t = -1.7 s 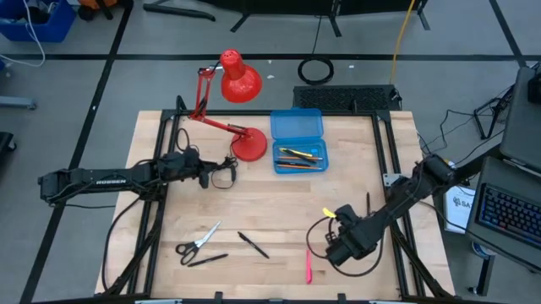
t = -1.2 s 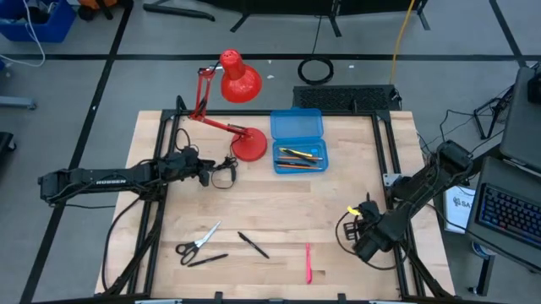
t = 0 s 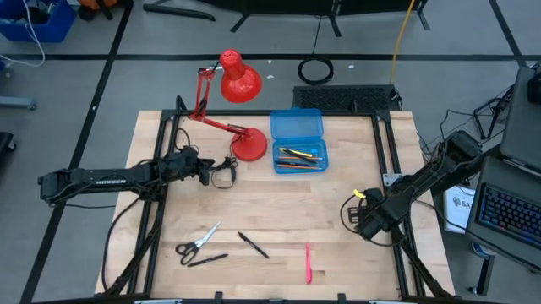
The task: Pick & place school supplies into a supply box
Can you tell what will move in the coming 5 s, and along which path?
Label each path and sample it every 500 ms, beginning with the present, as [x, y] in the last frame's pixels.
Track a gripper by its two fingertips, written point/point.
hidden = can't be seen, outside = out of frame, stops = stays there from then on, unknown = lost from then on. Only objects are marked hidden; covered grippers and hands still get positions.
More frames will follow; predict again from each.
black pen: hidden hidden hidden hidden hidden hidden [344, 188] [326, 180] [311, 162] [308, 155] [300, 154]
robot's right gripper: [366, 214]/[370, 214] [367, 213]/[369, 213] [365, 212]/[366, 212] [365, 207]/[366, 207] [363, 208]/[364, 208] [360, 200]/[360, 200] [347, 193]/[347, 193] [326, 182]/[326, 182] [310, 165]/[310, 164] [310, 154]/[310, 153] [301, 153]/[301, 152]

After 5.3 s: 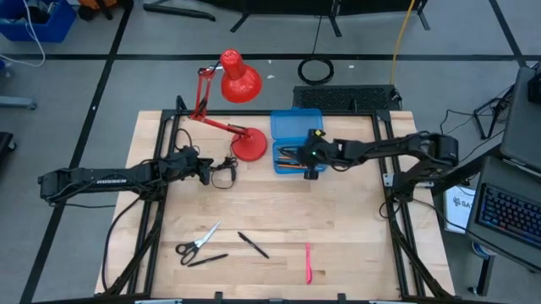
robot's left gripper: [213, 159]/[213, 160] [213, 158]/[214, 159] [213, 157]/[214, 158] [213, 157]/[214, 158] [214, 155]/[215, 156] [219, 164]/[220, 165] [225, 177]/[225, 178] [232, 199]/[232, 201] [243, 224]/[242, 226] [246, 233]/[245, 237] [251, 237]/[249, 246]
robot's right gripper: [299, 152]/[299, 152] [298, 154]/[298, 153] [298, 156]/[298, 155] [298, 155]/[298, 153] [298, 156]/[299, 152] [282, 164]/[283, 160] [269, 172]/[269, 168] [268, 170]/[269, 166] [285, 173]/[286, 169] [292, 172]/[292, 169] [292, 173]/[292, 170]

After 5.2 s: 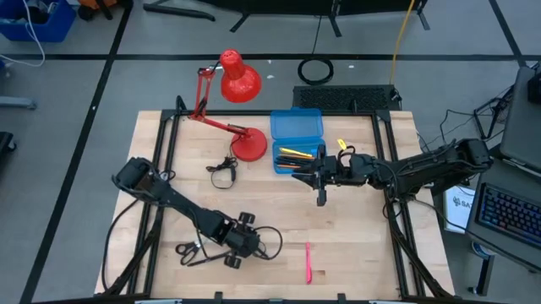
black pen: [254, 245] [254, 245] [258, 245] [261, 227] [274, 175] [272, 174] [270, 173] [268, 168] [265, 159] [262, 150] hidden
robot's left gripper: [253, 239]/[250, 248] [254, 241]/[251, 247] [256, 244]/[255, 244] [258, 228]/[258, 228] [266, 196]/[266, 197] [269, 179]/[269, 180] [261, 176]/[262, 178] [257, 196]/[258, 198] [240, 210]/[240, 213] [225, 228]/[224, 231] [223, 225]/[222, 228]
robot's right gripper: [292, 173]/[292, 170] [292, 173]/[292, 170] [292, 173]/[292, 170] [292, 173]/[292, 170] [292, 173]/[292, 170] [293, 177]/[293, 174] [292, 179]/[292, 176] [285, 185]/[285, 183] [261, 185]/[261, 185] [255, 173]/[255, 173] [263, 176]/[263, 176]

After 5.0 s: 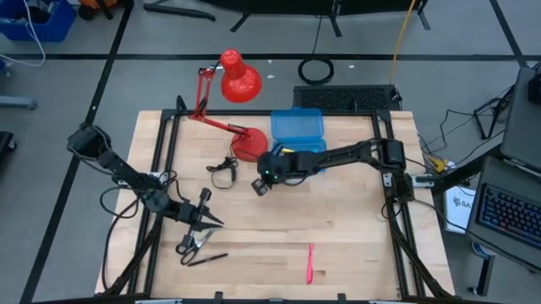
robot's right gripper: [263, 176]/[263, 176] [261, 184]/[263, 183] [265, 184]/[270, 180] [263, 185]/[268, 182] [265, 182]/[268, 180] [263, 187]/[264, 187] [256, 186]/[257, 186] [247, 184]/[250, 182] [249, 181]/[254, 177] [248, 185]/[252, 181] [254, 193]/[254, 192]

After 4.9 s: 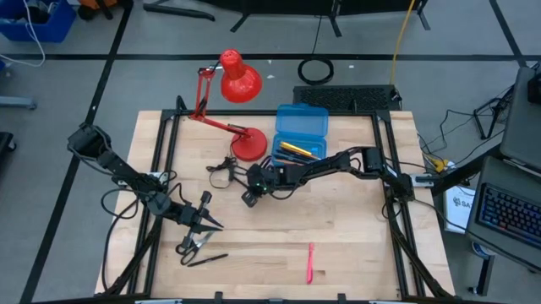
black pen: hidden hidden hidden [258, 187] [263, 182] [274, 167] [287, 155] hidden hidden hidden hidden
robot's right gripper: [252, 191]/[253, 190] [254, 195]/[255, 195] [255, 196]/[255, 196] [260, 193]/[260, 193] [267, 183]/[267, 183] [275, 170]/[276, 169] [292, 155]/[293, 154] [294, 149]/[295, 149] [296, 153]/[298, 149] [295, 162]/[298, 157] [285, 202]/[288, 198]

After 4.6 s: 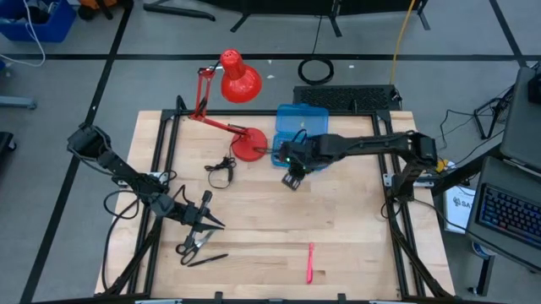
robot's right gripper: [293, 172]/[296, 168] [289, 206]/[292, 203] [308, 229]/[310, 227] [307, 255]/[315, 251] [307, 260]/[317, 256] [306, 264]/[316, 260] [305, 262]/[315, 258] [302, 263]/[312, 260] [300, 258]/[309, 254] [301, 255]/[311, 251] [300, 252]/[309, 248]

